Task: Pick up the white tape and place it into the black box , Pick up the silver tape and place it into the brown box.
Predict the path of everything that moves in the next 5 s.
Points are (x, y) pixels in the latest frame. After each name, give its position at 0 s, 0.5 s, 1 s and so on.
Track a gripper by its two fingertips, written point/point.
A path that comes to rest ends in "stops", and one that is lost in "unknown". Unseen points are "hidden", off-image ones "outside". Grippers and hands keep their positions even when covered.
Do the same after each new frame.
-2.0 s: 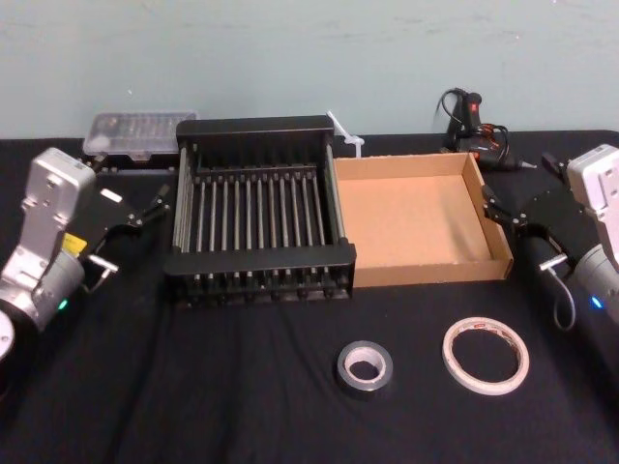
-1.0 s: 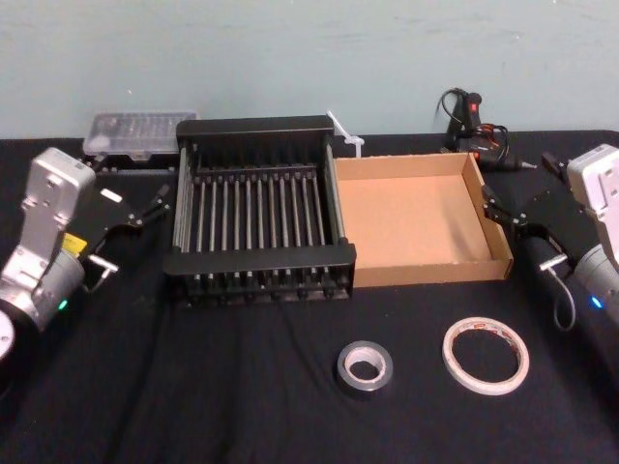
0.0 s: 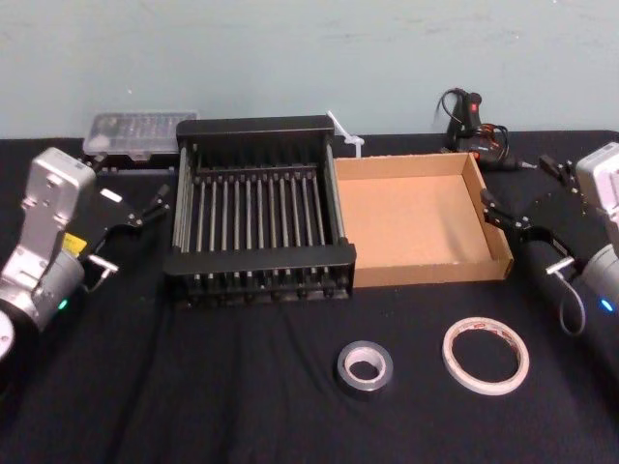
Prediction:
robot's right gripper: (493, 192)/(549, 163) (506, 208)/(563, 178) (512, 260)/(567, 229) (507, 309)/(557, 278) (499, 328)/(548, 300) (494, 338)/(542, 310) (491, 341)/(538, 313) (491, 342)/(538, 314) (493, 340)/(535, 315) (503, 333)/(525, 321) (514, 329)/(519, 327)

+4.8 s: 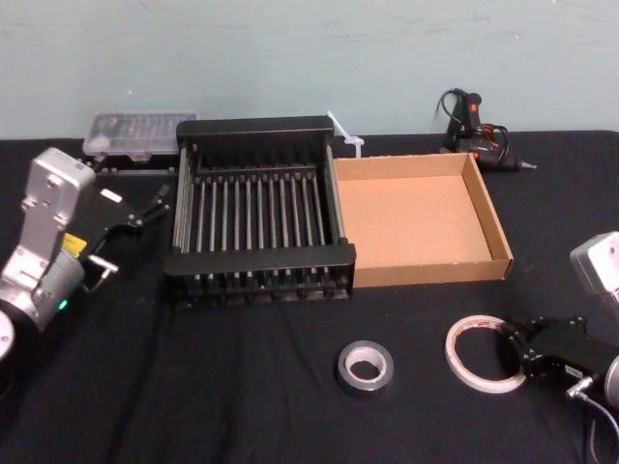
white tape roll: (488, 354) (488, 350) (488, 339) (481, 297) (458, 256) (415, 221) (371, 200) (335, 186) (316, 182) (317, 185) (314, 196)
robot's right gripper: (512, 330)/(520, 325) (514, 329)/(519, 327) (515, 319)/(519, 316) (514, 274)/(520, 272) (488, 234)/(493, 230) (447, 195)/(452, 192) (396, 175)/(401, 171) (358, 160)/(363, 156) (339, 155)/(343, 151) (339, 156)/(345, 151) (328, 164)/(353, 142)

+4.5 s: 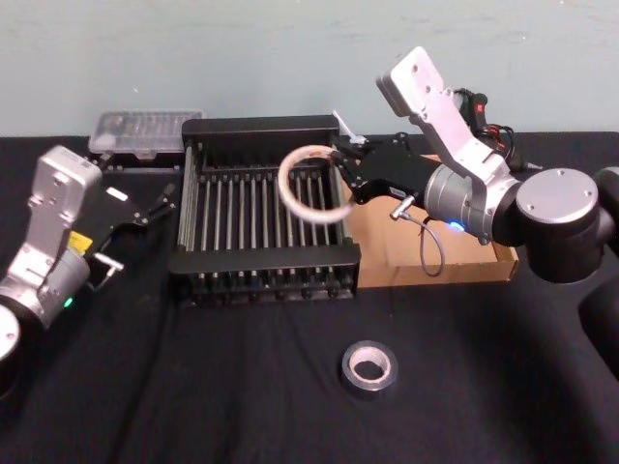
white tape roll: (317, 185) (314, 196) (311, 208) (309, 219) stops
robot's right gripper: (339, 156)/(345, 151) (328, 164)/(353, 142) (319, 172)/(362, 135) (333, 170)/(378, 132) (378, 201)/(423, 160) (402, 277)/(443, 231) (389, 328)/(426, 281) (374, 350)/(409, 304) (369, 357)/(404, 313) (367, 361)/(401, 318) (366, 362)/(400, 319)

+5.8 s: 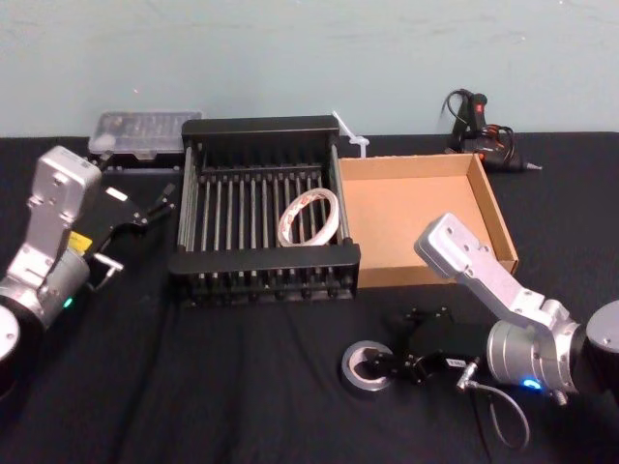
silver tape roll: (368, 370) (373, 366) (379, 358) (391, 330) (407, 287) (424, 245) (441, 202) (440, 217) (439, 232) stops
robot's right gripper: (372, 353)/(394, 326) (382, 343)/(388, 335) (383, 342)/(388, 336) (402, 306)/(407, 300) (440, 234)/(447, 230) (454, 195)/(461, 191) (457, 188)/(465, 185) (449, 191)/(468, 183) (437, 197)/(478, 178) (440, 188)/(491, 164) (469, 182)/(527, 155)

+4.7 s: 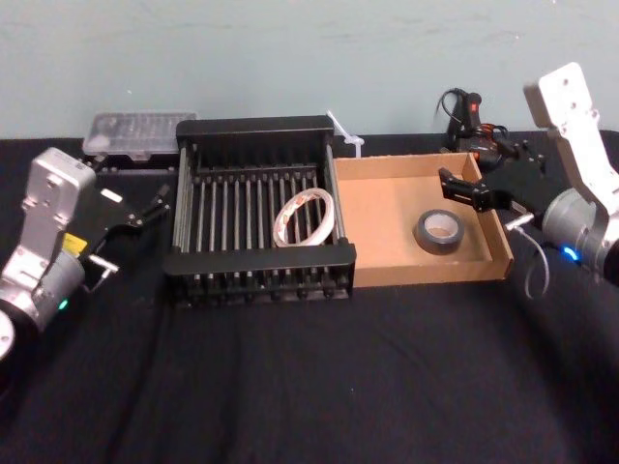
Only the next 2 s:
robot's right gripper: (453, 175)/(507, 150) (478, 195)/(537, 168) (492, 211)/(553, 187) stops

